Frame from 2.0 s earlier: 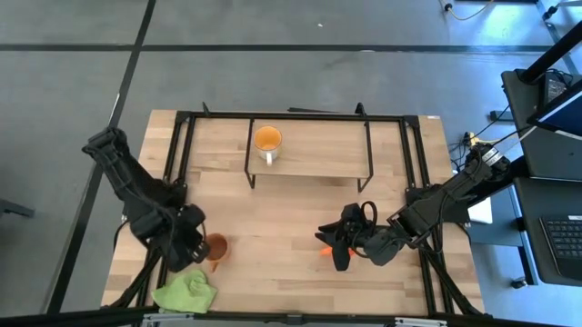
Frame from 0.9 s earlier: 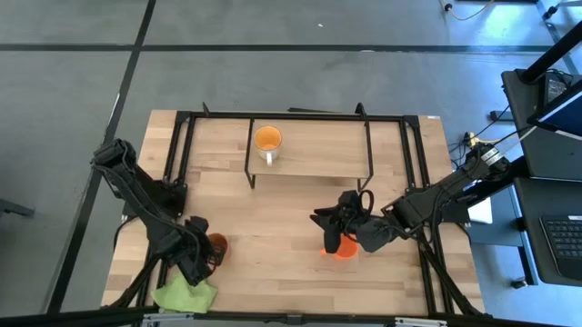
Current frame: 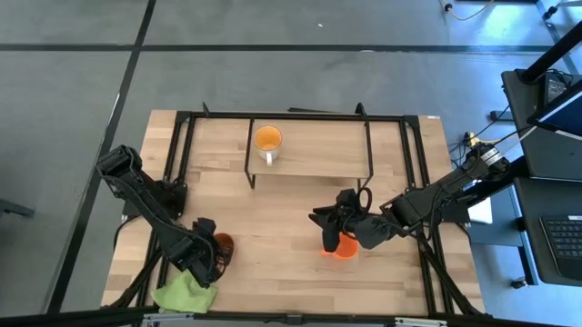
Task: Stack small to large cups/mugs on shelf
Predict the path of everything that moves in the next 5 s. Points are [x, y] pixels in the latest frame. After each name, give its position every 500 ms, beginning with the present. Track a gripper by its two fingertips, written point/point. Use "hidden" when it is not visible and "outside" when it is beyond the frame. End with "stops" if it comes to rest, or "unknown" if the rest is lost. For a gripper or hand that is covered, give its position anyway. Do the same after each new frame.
brown mug: [220, 248] [230, 250] [250, 235] [276, 210] [301, 181] [307, 152] [301, 144] [301, 153] [303, 151] stops
robot's left gripper: [209, 247]/[214, 249] [217, 249]/[218, 249] [247, 235]/[247, 235] [267, 194]/[267, 195] [293, 169]/[293, 169] [299, 142]/[299, 143] [294, 135]/[295, 135] [296, 142]/[296, 142] [299, 141]/[299, 141] stops
robot's right gripper: [309, 216]/[313, 211] [309, 214]/[313, 209] [321, 192]/[325, 188] [327, 183]/[331, 179] [329, 179]/[334, 174] [357, 145]/[362, 141] [334, 149]/[339, 145] [333, 150]/[337, 146] [332, 153]/[336, 149] stops

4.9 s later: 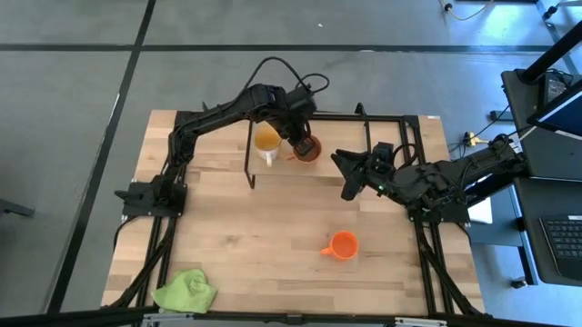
robot's left gripper: [300, 139]/[302, 140] [298, 138]/[299, 140] [297, 140]/[298, 140] [297, 140]/[298, 141] [299, 138]/[302, 141] [299, 139]/[302, 142] [294, 131]/[297, 134] [291, 143]/[293, 147] [284, 148]/[285, 152] [289, 151]/[289, 151] [287, 153]/[287, 153]
robot's right gripper: [332, 155]/[336, 151] [332, 155]/[336, 151] [332, 155]/[336, 151] [332, 156]/[336, 152] [331, 157]/[336, 153] [331, 159]/[335, 155] [330, 170]/[332, 168] [319, 189]/[319, 188] [314, 192]/[314, 192] stops

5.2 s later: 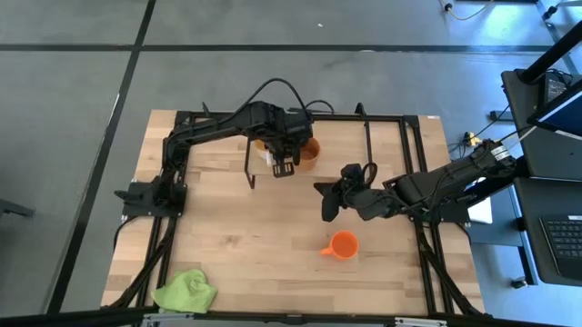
robot's left gripper: [287, 152]/[287, 153] [286, 157]/[286, 157] [289, 161]/[289, 161] [294, 163]/[294, 163] [295, 163]/[295, 163] [295, 164]/[295, 164] [295, 163]/[295, 163] [295, 163]/[295, 163] [297, 162]/[297, 162] stops
robot's right gripper: [314, 185]/[314, 185] [317, 168]/[317, 168] [318, 172]/[318, 172] [319, 169]/[319, 169] [320, 169]/[320, 169] [320, 165]/[320, 165] [320, 163]/[320, 163] [320, 159]/[320, 159] [321, 154]/[321, 154] stops

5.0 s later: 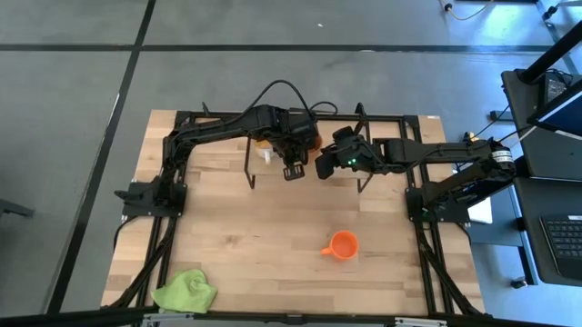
robot's left gripper: [299, 160]/[299, 160] [300, 161]/[300, 161] [301, 161]/[301, 161] [301, 160]/[301, 160] [297, 160]/[297, 160] [289, 160]/[289, 160] [278, 160]/[278, 160] [275, 160]/[275, 160] [276, 163]/[276, 163] [276, 163]/[276, 163] [272, 159]/[272, 159]

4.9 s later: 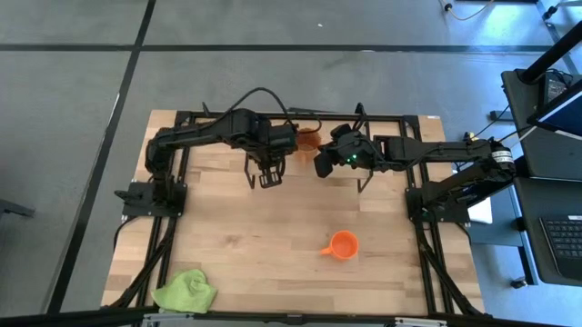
robot's left gripper: [273, 162]/[273, 162] [274, 158]/[274, 158] [274, 156]/[274, 156] [271, 160]/[271, 160] [275, 155]/[275, 155] [243, 155]/[243, 155] [251, 152]/[251, 152] [258, 158]/[258, 158] [261, 160]/[261, 160] [255, 160]/[255, 160] [250, 183]/[250, 183]
robot's right gripper: [318, 148]/[319, 147] [318, 148]/[319, 147] [318, 148]/[319, 147] [318, 148]/[319, 147] [318, 148]/[320, 147] [321, 150]/[322, 149] [318, 149]/[318, 148] [318, 149]/[319, 148] [318, 149]/[319, 148] [318, 151]/[319, 151] [336, 213]/[336, 212]

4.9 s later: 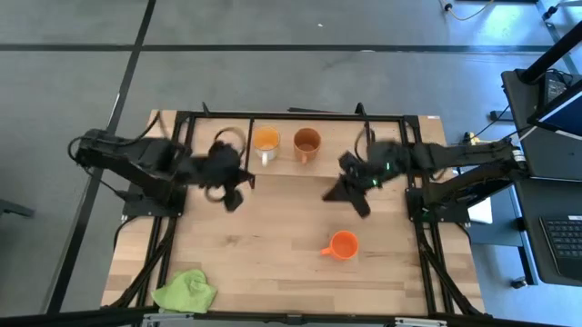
bright orange mug: [343, 245] [343, 245] [343, 245] [343, 245] [343, 247] [344, 249] [343, 224] [341, 183] [342, 164] [346, 160] [349, 156]
robot's left gripper: [255, 174]/[255, 174] [252, 213]/[252, 213] [254, 221]/[254, 221] stops
robot's right gripper: [322, 200]/[322, 199] [360, 222]/[361, 220] [355, 240]/[362, 237] [358, 249]/[365, 248] [351, 250]/[359, 250] [356, 251]/[357, 251] [360, 228]/[361, 228] [356, 181]/[356, 181] [363, 148]/[364, 147] [358, 143]/[359, 142] [355, 146]/[356, 145]

